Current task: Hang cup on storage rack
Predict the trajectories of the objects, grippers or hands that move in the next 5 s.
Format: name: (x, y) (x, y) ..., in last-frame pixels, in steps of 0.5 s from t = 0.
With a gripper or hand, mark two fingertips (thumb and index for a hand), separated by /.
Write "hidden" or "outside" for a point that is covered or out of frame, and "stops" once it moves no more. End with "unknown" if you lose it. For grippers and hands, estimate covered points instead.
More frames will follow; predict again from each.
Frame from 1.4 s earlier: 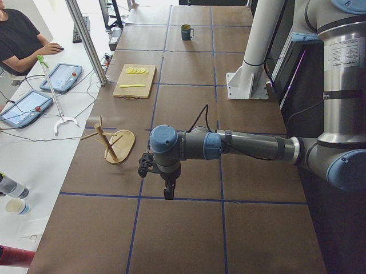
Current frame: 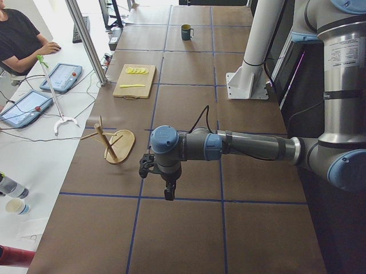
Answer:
dark teal cup with yellow inside: (186, 33) (186, 33) (186, 33) (186, 33) (186, 33) (185, 36) (182, 47) (179, 59) (178, 67) (178, 74) (178, 79)
human hand on the left: (55, 44)/(61, 48) (55, 44)/(61, 48) (55, 44)/(61, 48) (55, 42)/(61, 45) (56, 37)/(61, 40) (56, 33)/(61, 35) (56, 32)/(62, 35) (57, 32)/(63, 35) (56, 35)/(62, 39) (56, 41)/(62, 44) (55, 45)/(61, 49)
human hand on the right: (50, 47)/(57, 49) (50, 47)/(57, 49) (50, 47)/(57, 49) (48, 46)/(55, 49) (46, 46)/(49, 48) (44, 45)/(45, 48) (44, 45)/(45, 48) (44, 45)/(46, 48) (46, 46)/(49, 48) (48, 46)/(54, 49) (50, 47)/(57, 49)
robot's left gripper: (172, 197)/(176, 177) (171, 196)/(174, 176) (169, 195)/(173, 175) (169, 194)/(173, 174) (168, 193)/(173, 173) (168, 193)/(173, 173) (169, 194)/(173, 174) (169, 194)/(173, 174) (168, 193)/(173, 173) (168, 193)/(173, 173) (169, 190)/(173, 170)
robot's right gripper: (190, 4)/outside (187, 12)/(186, 7) (188, 20)/(187, 16) (187, 25)/(186, 21) (186, 27)/(185, 24) (184, 27)/(184, 27) (180, 36)/(180, 36) (178, 52)/(178, 52) (176, 65)/(177, 65) (178, 70)/(178, 70) (178, 72)/(179, 70)

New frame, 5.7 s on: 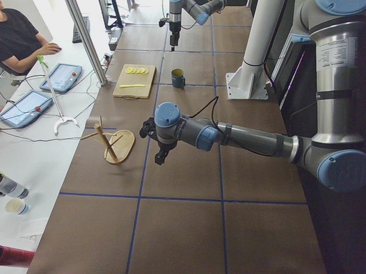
robot's left gripper: (162, 161)/(173, 145) (165, 126)/(176, 114) (171, 96)/(180, 85) (178, 82)/(187, 74) (185, 80)/(195, 74) (185, 82)/(194, 76) (180, 83)/(188, 77) (177, 85)/(185, 79) (179, 85)/(186, 80) (181, 85)/(186, 81) (183, 84)/(185, 82)
robot's right gripper: (173, 50)/(177, 45) (172, 27)/(174, 23) (174, 13)/(175, 9) stops

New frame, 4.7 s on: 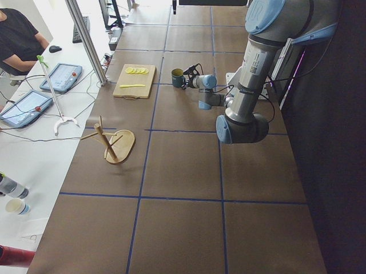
dark teal cup with yellow inside: (178, 78) (168, 73) (159, 68) (142, 71) (131, 81) (120, 90) (111, 97) (105, 102) (101, 108) (104, 115) (104, 118)
robot's left gripper: (182, 85)/(186, 82) (181, 80)/(183, 79) (166, 75)/(168, 73) (151, 77)/(152, 74) (140, 83)/(140, 79) (131, 86)/(131, 83) (119, 91)/(117, 89) (107, 95)/(104, 93) (107, 101)/(104, 99) (109, 108)/(106, 107) (110, 111)/(107, 110)

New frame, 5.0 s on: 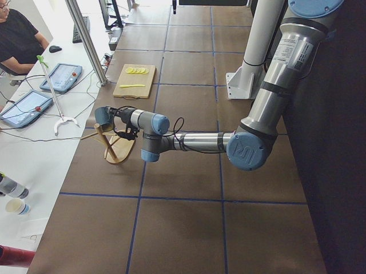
robot's left gripper: (110, 111)/(107, 110) (110, 113)/(107, 112) (112, 116)/(108, 114) (121, 120)/(107, 115) (135, 130)/(126, 118) (133, 151)/(132, 133) (127, 174)/(131, 155) (123, 195)/(128, 176) (129, 194)/(132, 174) (142, 190)/(146, 171) (146, 199)/(152, 179)
robot's right gripper: (175, 12)/(175, 8) (175, 12)/(175, 8) (175, 12)/(175, 8) (175, 12)/(175, 8) (175, 12)/(175, 8) (175, 12)/(175, 8) (176, 9)/(176, 5) (181, 7)/(181, 2) (185, 6)/(185, 2) stops

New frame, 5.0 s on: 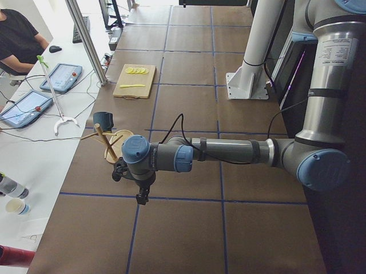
robot's left gripper: (146, 200)/(153, 180) (155, 208)/(159, 187) (159, 210)/(162, 189) (156, 206)/(161, 185) (156, 200)/(161, 179) (157, 207)/(162, 187) stops

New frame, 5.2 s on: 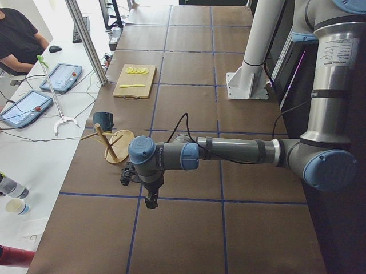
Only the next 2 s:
robot's left gripper: (156, 205)/(161, 185) (157, 197)/(162, 177) stops

